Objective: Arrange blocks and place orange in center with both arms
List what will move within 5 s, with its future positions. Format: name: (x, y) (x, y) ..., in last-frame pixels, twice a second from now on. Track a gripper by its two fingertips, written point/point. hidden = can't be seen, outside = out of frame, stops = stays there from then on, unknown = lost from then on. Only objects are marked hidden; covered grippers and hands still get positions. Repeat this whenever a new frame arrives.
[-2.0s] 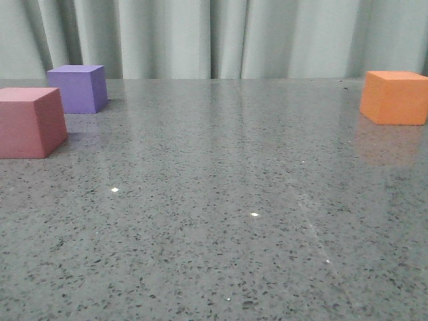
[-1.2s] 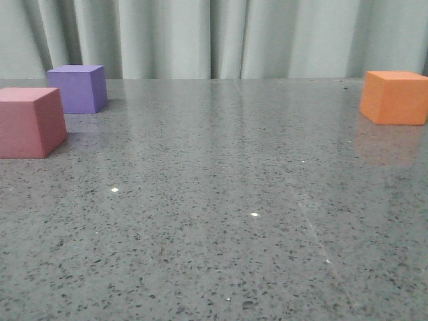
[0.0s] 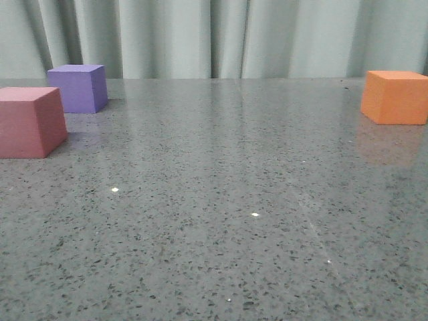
orange block: (395, 98) (395, 98) (395, 98) (395, 98) (395, 98) (395, 98) (395, 98) (395, 98) (394, 93) (379, 67) (310, 43)
robot's right gripper: outside outside outside outside outside (420, 7)/outside (382, 66)/outside (370, 93)/(416, 99) (371, 101)/(410, 106) (359, 66)/(398, 71) (275, 40)/(312, 46)

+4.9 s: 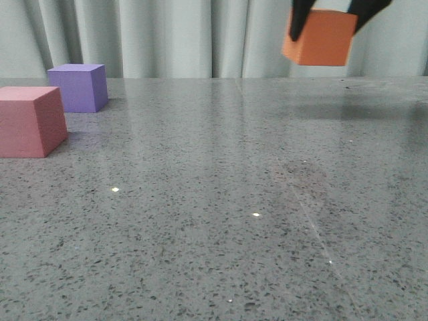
orange block: (320, 37) (272, 67) (225, 96) (215, 102) stops
robot's left gripper: outside outside outside outside outside outside outside outside outside outside (216, 46)/(238, 48)
robot's right gripper: (293, 41)/(330, 47) (217, 64)/(254, 72) (193, 89)/(232, 99) (191, 93)/(235, 103) (198, 47)/(246, 58) (179, 49)/(236, 58) (282, 32)/(339, 42) (393, 36)/outside stops

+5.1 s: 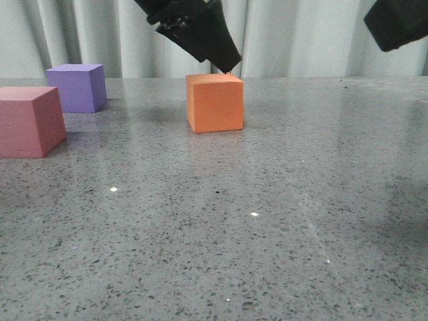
orange block: (215, 103) (214, 100) (206, 78) (176, 0) hidden hidden (23, 49) (28, 57) (49, 83) (52, 98) (52, 100)
robot's left gripper: (215, 50)/(237, 52) (210, 86)/(229, 92) (215, 76)/(226, 79) outside outside outside (4, 33)/(38, 29) (14, 46)/(46, 38) (43, 78)/(73, 72) (46, 92)/(77, 85) (42, 93)/(81, 84)
robot's right gripper: (391, 35)/outside (391, 35)/outside (391, 35)/outside (391, 35)/outside (391, 35)/outside (391, 34)/outside (390, 33)/outside (389, 32)/outside (385, 26)/outside stops

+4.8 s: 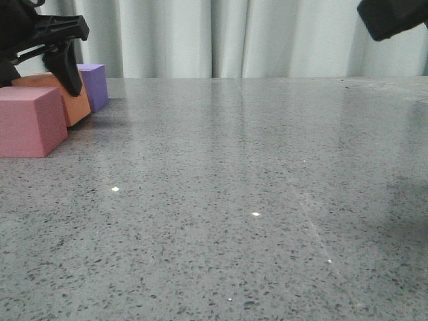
robot's left gripper: (42, 93)/(80, 84) (37, 70)/(76, 60) outside outside outside outside outside outside outside outside outside
robot's right gripper: (384, 25)/outside (383, 23)/outside outside outside outside outside stops

